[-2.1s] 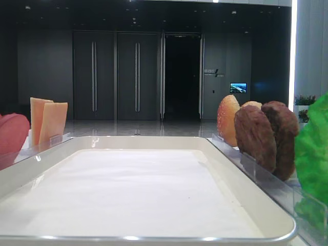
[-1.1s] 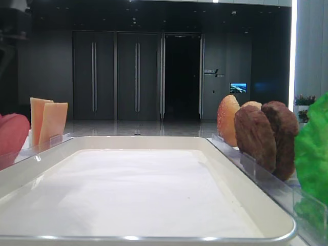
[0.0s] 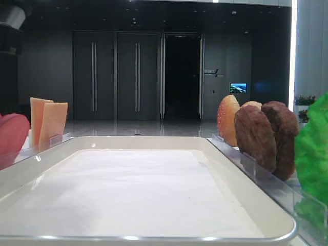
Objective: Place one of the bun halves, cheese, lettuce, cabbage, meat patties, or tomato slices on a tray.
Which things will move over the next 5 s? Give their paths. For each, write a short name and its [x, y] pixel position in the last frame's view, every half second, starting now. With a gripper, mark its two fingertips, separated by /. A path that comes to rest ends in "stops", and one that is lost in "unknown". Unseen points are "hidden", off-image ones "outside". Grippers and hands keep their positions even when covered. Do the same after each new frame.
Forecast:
toasted bottom bun half: hidden hidden [34, 84] [97, 101] [147, 148] [154, 160] [161, 171] [154, 189] [137, 207] [136, 210] [136, 210]
black gripper: outside outside outside [55, 68]/[99, 66] [109, 117]/[144, 111] [115, 131]/[149, 124] [121, 146]/[154, 138] [100, 174]/[138, 162] [50, 182]/[93, 167] [9, 132]/[47, 126] outside

